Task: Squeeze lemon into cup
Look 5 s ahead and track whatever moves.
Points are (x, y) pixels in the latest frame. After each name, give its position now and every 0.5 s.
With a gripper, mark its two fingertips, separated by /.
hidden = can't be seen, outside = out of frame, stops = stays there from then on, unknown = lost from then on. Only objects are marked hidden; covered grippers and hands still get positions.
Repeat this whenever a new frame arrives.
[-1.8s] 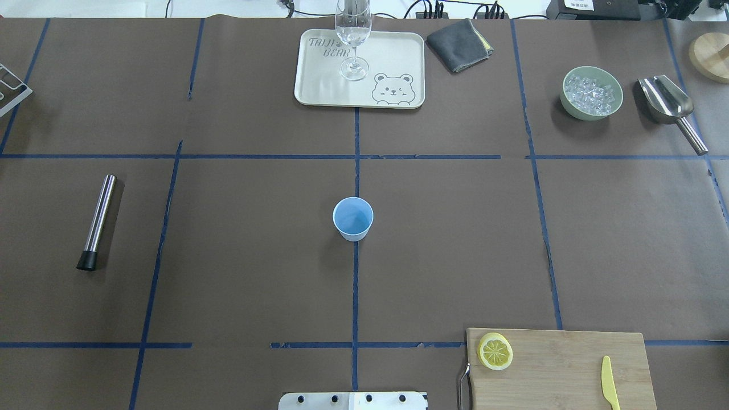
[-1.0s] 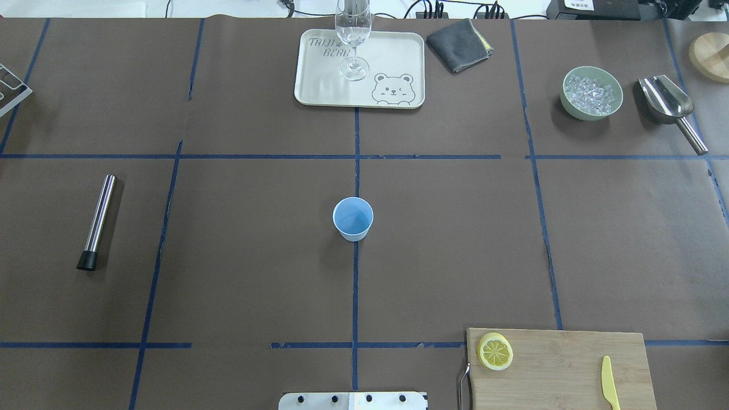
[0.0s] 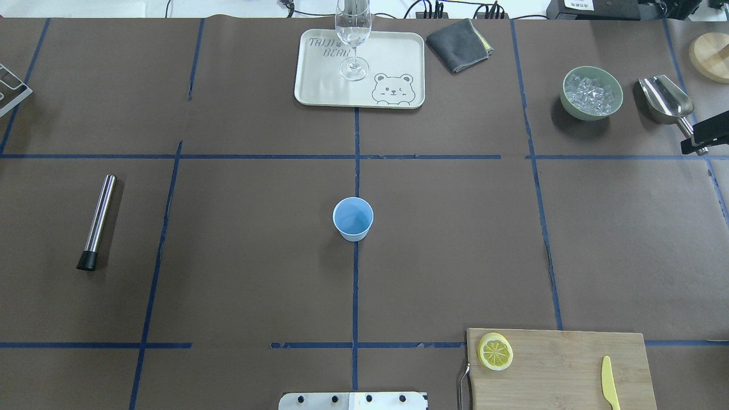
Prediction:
robot's left gripper: outside outside outside outside/(34, 134) (4, 131)/(48, 132) (7, 128)/(51, 129) stops
robot's right gripper: (683, 149)/outside (615, 180)/(665, 188) (535, 246)/(586, 255) (485, 293)/(535, 300) (466, 318)/(513, 324) (468, 331)/(515, 336) (468, 340)/(515, 345) (471, 341)/(513, 346) (475, 342)/(507, 346) (480, 344)/(509, 348) (481, 346)/(515, 350)

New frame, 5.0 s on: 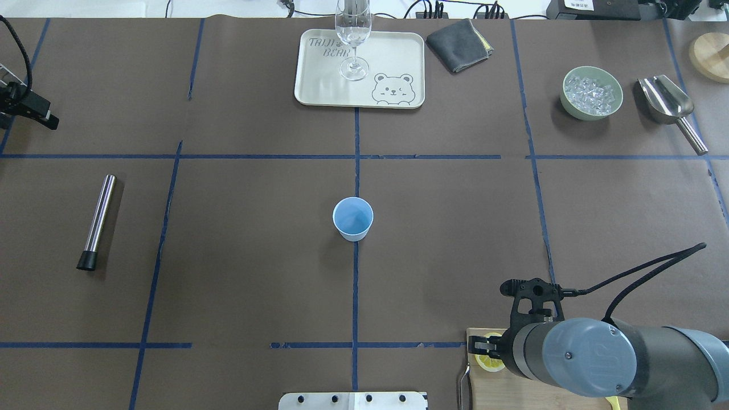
lemon slice: (492, 354) (492, 354) (492, 354) (492, 354) (492, 354) (492, 354) (492, 354) (492, 354) (492, 353) (470, 316) (447, 278)
robot's right gripper: (481, 346)/(514, 350) (472, 348)/(518, 353) (470, 350)/(516, 354) (472, 349)/(517, 354) (471, 349)/(516, 354) (475, 350)/(509, 354) (476, 350)/(506, 353) (482, 349)/(502, 351) (481, 344)/(503, 346) (473, 331)/(496, 334) (452, 283)/(474, 288)

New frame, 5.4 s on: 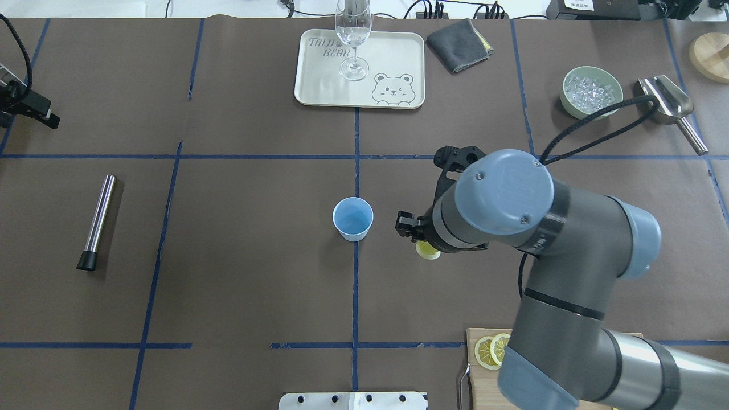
lemon slice: (428, 246) (389, 226) (360, 211) (348, 209) (351, 216) (353, 223) stops
robot's left gripper: (10, 122)/(55, 123) (10, 122)/(54, 124) (10, 123)/(54, 125) (10, 123)/(54, 124) (10, 122)/(55, 124) (12, 120)/(57, 121) (46, 133)/(89, 134) (69, 166)/(112, 166) (77, 188)/(119, 188) (74, 195)/(115, 195) (79, 201)/(120, 202)
robot's right gripper: (415, 238)/(439, 243) (362, 210)/(386, 215) (337, 195)/(360, 200) (339, 203)/(362, 209) (341, 207)/(367, 214) (332, 204)/(377, 215) (371, 196)/(418, 207) (435, 166)/(483, 171) (486, 136)/(535, 137) (494, 133)/(543, 133) (495, 131)/(544, 132)

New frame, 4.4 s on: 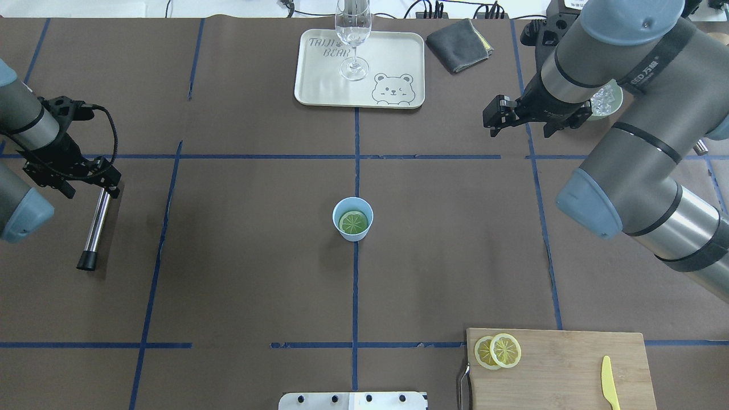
steel muddler with black tip: (98, 222) (98, 222) (98, 222) (98, 222) (98, 221) (98, 220) (93, 206) (87, 120) (77, 58) (105, 29) (150, 18)
robot's left gripper: (74, 194)/(115, 195) (79, 201)/(120, 202) (81, 201)/(120, 203) (84, 202)/(119, 204) (93, 204)/(113, 205) (99, 202)/(111, 203) (93, 174)/(105, 176) (87, 101)/(101, 105) (69, 29)/(86, 35) outside/(116, 5) outside
robot's right gripper: (494, 133)/(543, 133) (495, 131)/(544, 132) (495, 131)/(544, 132) (495, 131)/(544, 132) (495, 132)/(544, 132) (495, 131)/(544, 132) (496, 132)/(546, 132) (541, 134)/(590, 132) (642, 136)/(692, 130) outside outside

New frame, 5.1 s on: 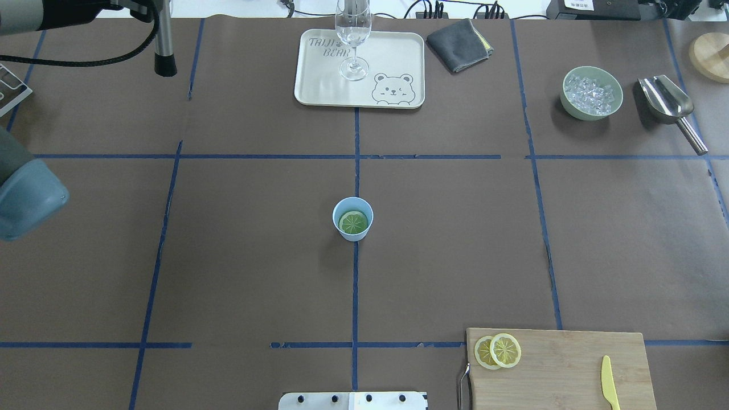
steel muddler with black tip: (161, 13) (210, 41) (255, 78) (288, 117) (311, 138) (326, 158) (341, 178) (347, 188) (347, 194) stops
robot's left gripper: outside (206, 5)/(222, 12) (247, 57)/(264, 59) (279, 108)/(297, 109) (312, 121)/(330, 123) (325, 155)/(342, 159) (334, 163)/(351, 166) (337, 170)/(352, 174) (338, 177)/(353, 181) (339, 182)/(353, 186) (340, 184)/(355, 188)

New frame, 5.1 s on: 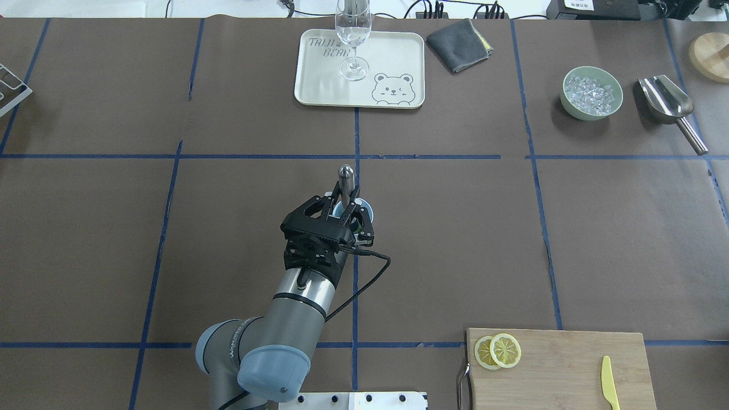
steel muddler with black tip: (350, 198) (354, 183) (350, 141) (311, 95) (273, 121) (235, 152) (202, 176) (137, 200) (108, 208) (99, 212) (113, 214)
robot's left gripper: (342, 183)/(356, 187) (347, 166)/(363, 171) (343, 120)/(360, 127) (305, 74)/(321, 82) (245, 82)/(260, 91) (235, 129)/(249, 137) (192, 163)/(206, 170) (141, 178)/(155, 182) (107, 190)/(122, 193) (97, 194)/(111, 196) (115, 194)/(128, 196)

